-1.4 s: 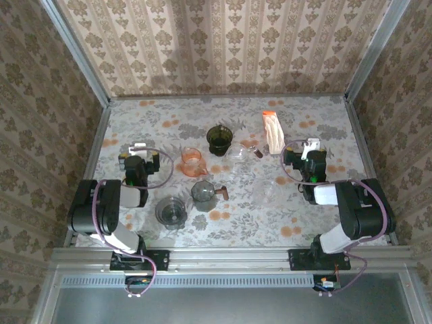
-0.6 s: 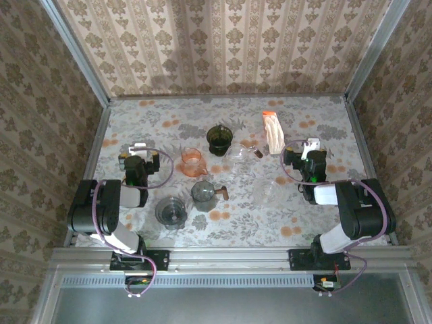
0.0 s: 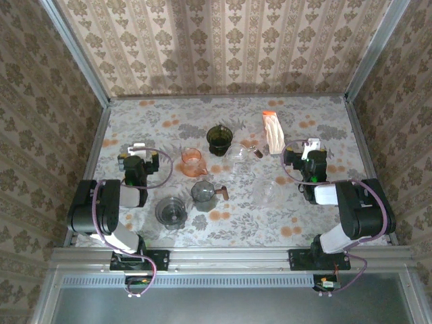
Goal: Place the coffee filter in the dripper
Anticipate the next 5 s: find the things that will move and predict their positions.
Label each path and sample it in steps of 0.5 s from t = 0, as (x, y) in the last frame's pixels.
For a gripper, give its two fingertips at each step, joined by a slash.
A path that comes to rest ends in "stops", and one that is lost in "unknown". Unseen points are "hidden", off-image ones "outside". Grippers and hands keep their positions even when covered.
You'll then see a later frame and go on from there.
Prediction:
grey glass carafe with wooden handle: (205, 196) (205, 196) (205, 196) (205, 196) (206, 196) (207, 197) (221, 200) stops
robot's left gripper: (127, 154)/(151, 153) (122, 150)/(146, 148) (105, 148)/(126, 134) (142, 137)/(155, 129) (188, 175)/(201, 174) (195, 189)/(208, 189) (210, 190)/(222, 191) (186, 164)/(206, 163) (154, 159)/(178, 156) (151, 160)/(174, 157) (150, 164)/(173, 160)
robot's right gripper: (290, 148)/(314, 149) (295, 139)/(319, 142) (309, 132)/(328, 147) (240, 151)/(261, 149) (229, 172)/(250, 165) (240, 168)/(263, 162) (244, 171)/(266, 166) (224, 191)/(243, 180) (183, 232)/(197, 214) (178, 230)/(189, 216) (179, 223)/(182, 219)

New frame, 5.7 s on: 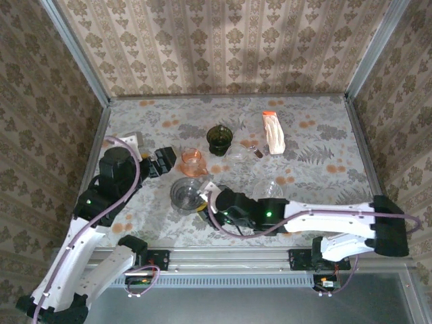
grey transparent dripper: (187, 195) (206, 190) (221, 187) stops
robot's left gripper: (148, 155)/(171, 150) (155, 160)/(177, 154) (159, 161)/(179, 155) (160, 161)/(180, 155) (160, 161)/(180, 155) (161, 162)/(181, 156) (178, 168)/(192, 164) (182, 171)/(200, 168) (180, 171)/(199, 167) stops
robot's right gripper: (199, 208)/(201, 205) (233, 194)/(235, 192) (230, 198)/(233, 196) (228, 200)/(230, 198) (229, 202)/(231, 199) (222, 206)/(239, 193) (244, 170)/(257, 166) (272, 140)/(279, 140) (270, 131)/(274, 130) (271, 125)/(275, 125) (268, 120)/(271, 120)

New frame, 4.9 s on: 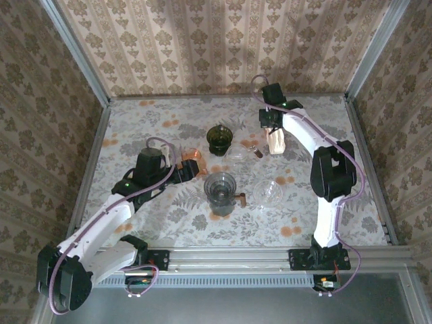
white paper coffee filter: (275, 134) (275, 134) (275, 134) (275, 134) (275, 135) (276, 136) (267, 144) (255, 186) (238, 190) (225, 189) (220, 187)
robot's left gripper: (178, 171)/(196, 166) (178, 171)/(196, 166) (179, 172)/(197, 167) (179, 171)/(197, 166) (179, 171)/(198, 166) (179, 169)/(197, 164) (176, 165)/(194, 162) (174, 168)/(192, 166) (177, 171)/(194, 171) (181, 175)/(198, 176) (190, 180)/(205, 183)
robot's right gripper: (268, 120)/(271, 120) (268, 119)/(271, 119) (269, 117)/(273, 117) (271, 117)/(272, 117) (273, 116)/(274, 116) (279, 109)/(280, 109) (270, 131)/(271, 131) (253, 167)/(254, 167) (231, 168)/(231, 168) (216, 169)/(217, 169) (217, 177)/(218, 176)

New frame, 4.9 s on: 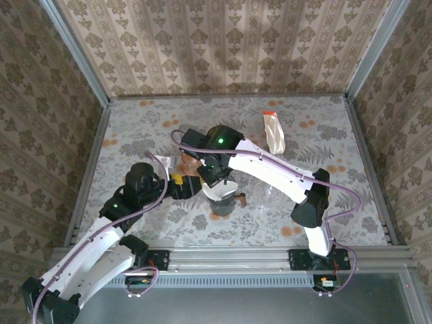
robot's left gripper: (186, 177)/(202, 180) (191, 182)/(204, 185) (191, 179)/(205, 182) (194, 181)/(210, 183) (194, 182)/(208, 183) (193, 184)/(208, 185) (197, 179)/(211, 180) (197, 180)/(207, 181) stops
robot's right gripper: (217, 176)/(218, 175) (212, 177)/(225, 168) (217, 175)/(236, 165) (229, 176)/(249, 169) (231, 180)/(249, 175) (231, 182)/(249, 177) (229, 181)/(247, 176) (229, 182)/(247, 177) (233, 177)/(251, 173) (234, 183)/(248, 179) (226, 177)/(245, 172)

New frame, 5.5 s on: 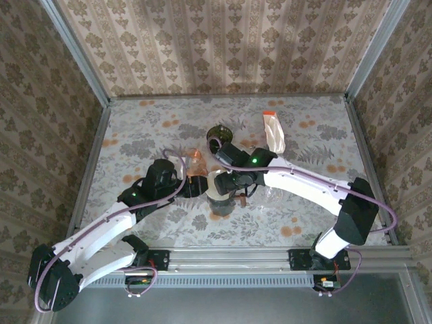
robot's left gripper: (198, 182)/(208, 182) (199, 183)/(208, 183) (199, 183)/(209, 183) (200, 182)/(210, 182) (201, 183)/(210, 182) (201, 183)/(210, 182) (200, 183)/(211, 182) (198, 182)/(212, 182) (188, 171)/(204, 171) (170, 179)/(185, 173) (176, 155)/(192, 149)
robot's right gripper: (222, 186)/(240, 178) (222, 191)/(239, 182) (222, 189)/(239, 181) (230, 187)/(245, 181) (229, 186)/(244, 180) (233, 188)/(246, 183) (234, 184)/(252, 177) (238, 179)/(257, 173) (244, 179)/(264, 173) (253, 201)/(267, 196) (250, 200)/(265, 195)

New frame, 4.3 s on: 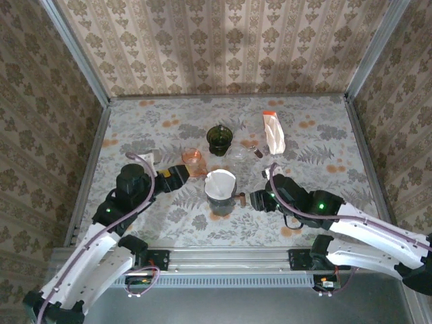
orange glass pitcher: (193, 163) (193, 163) (193, 163) (192, 164) (186, 179) (179, 197) (176, 205) stops
robot's left gripper: (172, 172)/(188, 168) (175, 174)/(190, 167) (188, 132)/(204, 131) (198, 145)/(211, 149) (187, 161)/(200, 165) (174, 186)/(188, 187) (167, 170)/(189, 166) (157, 171)/(179, 165) (153, 173)/(175, 166) stops
robot's right gripper: (253, 194)/(269, 189) (250, 200)/(264, 195) (252, 200)/(267, 195) (257, 200)/(271, 195) (257, 201)/(272, 196) (252, 210)/(266, 204) (236, 228)/(248, 218) (227, 226)/(236, 218) (224, 216)/(233, 210) (228, 220)/(237, 214) (231, 222)/(240, 217)

